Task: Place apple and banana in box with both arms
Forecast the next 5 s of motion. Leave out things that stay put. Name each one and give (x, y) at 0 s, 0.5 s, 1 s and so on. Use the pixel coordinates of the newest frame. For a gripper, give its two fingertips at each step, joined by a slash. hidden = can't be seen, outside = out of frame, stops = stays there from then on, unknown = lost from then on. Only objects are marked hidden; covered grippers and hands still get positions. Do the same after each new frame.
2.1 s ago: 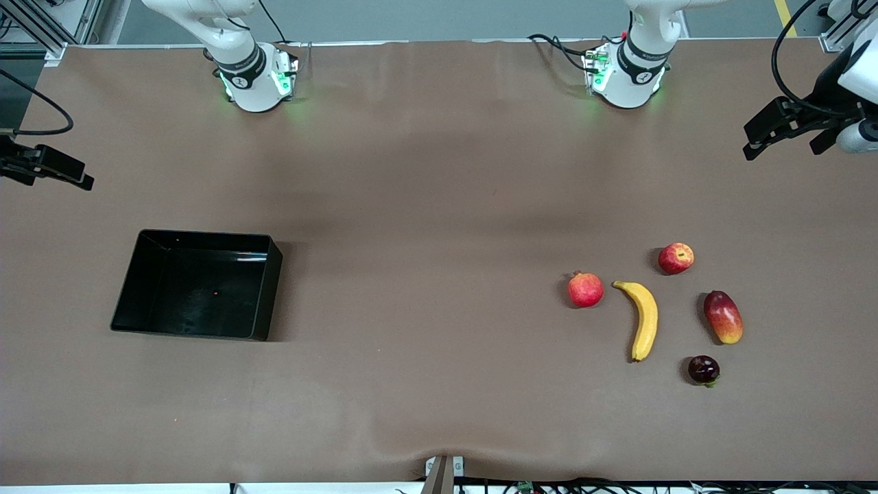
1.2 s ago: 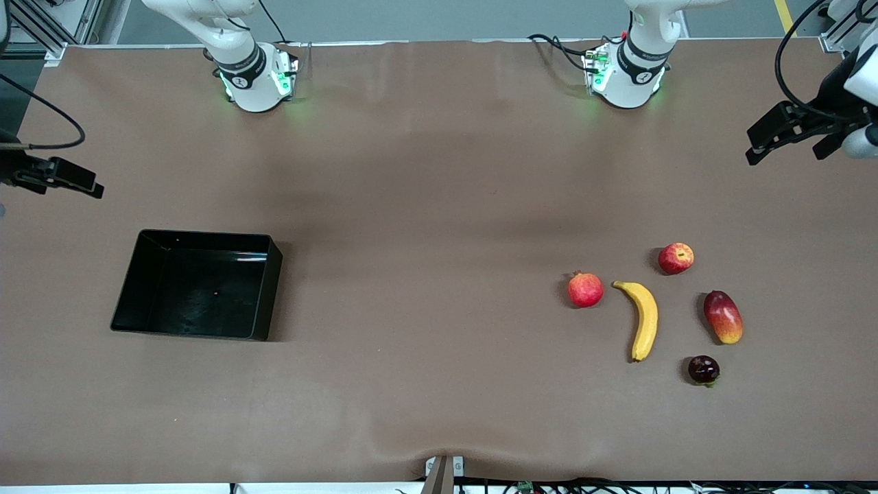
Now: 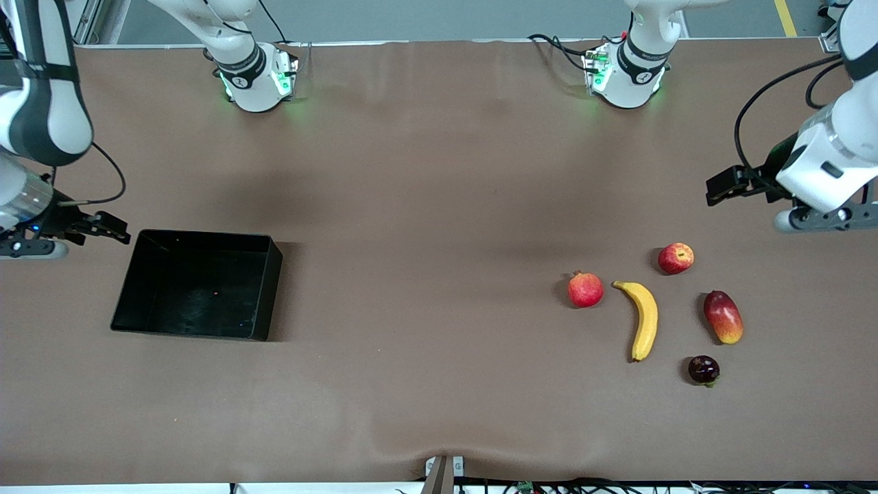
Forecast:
black box: (198, 284) (198, 284) (198, 284) (198, 284) (198, 284) (201, 281) (202, 280) (224, 287) (306, 291) (408, 275) (455, 257)
red apple: (675, 258) (675, 258) (675, 258) (675, 258) (675, 258) (675, 258) (676, 258) (680, 265) (688, 265) (669, 257) (613, 245)
robot's left gripper: (709, 202)/(763, 199) (692, 222)/(742, 219) (682, 252)/(725, 247) (674, 257)/(712, 251) (664, 263)/(700, 258) (668, 261)/(704, 256) (663, 261)/(697, 256) (664, 264)/(691, 261) (675, 273)/(706, 271) (664, 259)/(700, 259) (597, 246)/(632, 244)
robot's right gripper: (85, 242)/(127, 241) (103, 263)/(143, 261) (117, 272)/(155, 270) (123, 273)/(160, 272) (130, 274)/(161, 272) (145, 275)/(148, 275) (145, 276)/(146, 276) (149, 285)/(151, 285) (229, 284)/(230, 284) (361, 256)/(363, 257) (392, 243)/(394, 243)

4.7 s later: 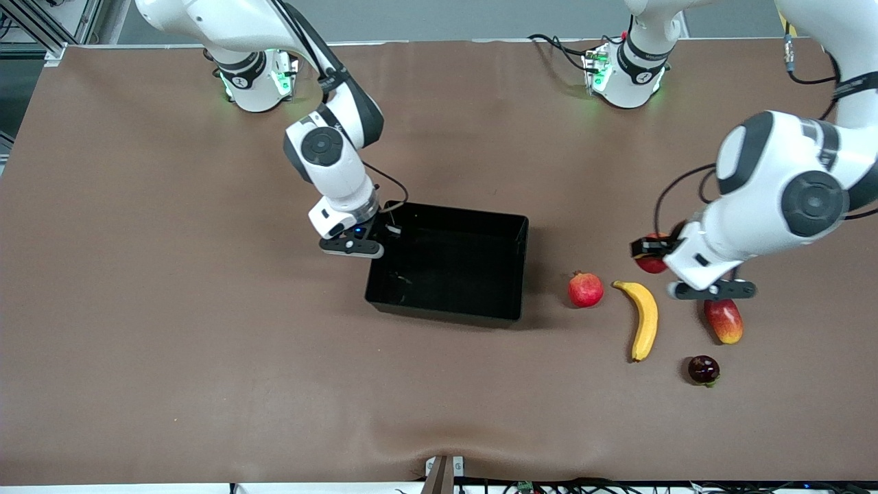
red apple: (653, 254) (584, 239) (525, 235) (503, 241) hidden hidden (494, 251) stops
robot's left gripper: (637, 255)/(672, 254) (571, 242)/(605, 239) (505, 244)/(535, 237) (483, 246)/(512, 239) (476, 249)/(504, 242) (473, 258)/(508, 249) (500, 267)/(541, 253) (610, 300)/(649, 281) (635, 322)/(672, 310) (638, 316)/(664, 311) (644, 313)/(659, 311)
robot's right gripper: (383, 249)/(385, 249) (394, 241)/(395, 241) (381, 241)/(405, 243) (365, 249)/(401, 253) (339, 266)/(376, 268) (311, 283)/(348, 282) (236, 289)/(276, 286) (169, 264)/(212, 262) (118, 228)/(166, 227) (58, 182)/(111, 184) (33, 163)/(90, 166)

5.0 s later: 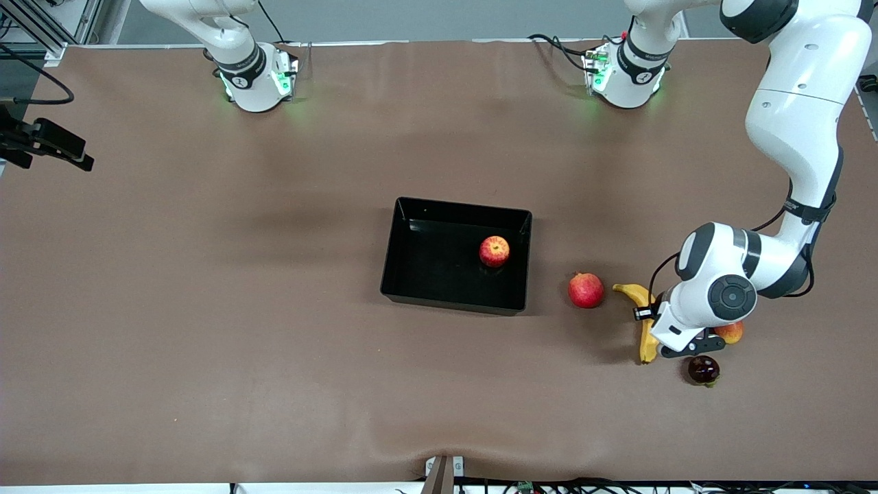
yellow banana: (643, 321) (675, 314) (579, 283) (482, 259) (448, 256) (435, 254) stops
robot's left gripper: (644, 313)/(659, 311) (675, 308)/(692, 308) (583, 278)/(601, 281) (480, 244)/(497, 248) (448, 246)/(463, 249) (434, 250)/(448, 253) (429, 248)/(450, 253) (448, 255)/(492, 260) (615, 230)/(673, 224) (711, 195)/(774, 189) (735, 170)/(798, 161)

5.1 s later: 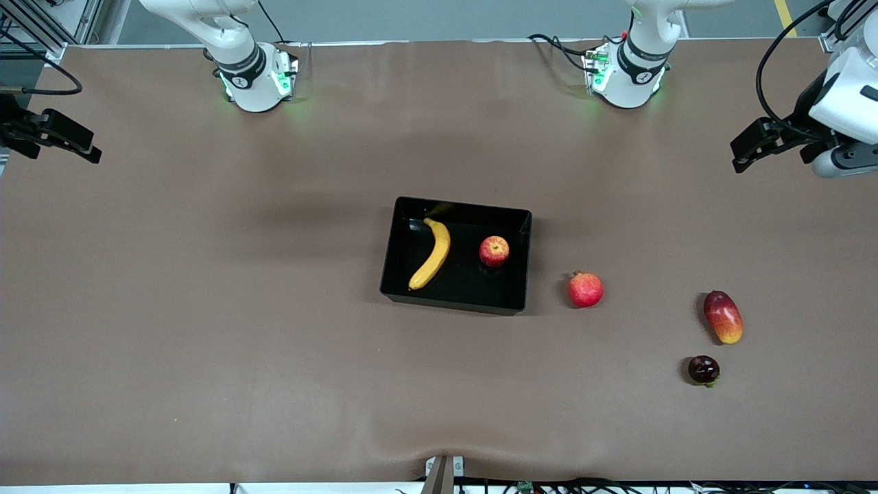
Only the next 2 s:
robot's left gripper: (737, 169)/(798, 160) (726, 164)/(786, 157) (733, 156)/(794, 153) (746, 156)/(808, 151) (755, 154)/(817, 149)

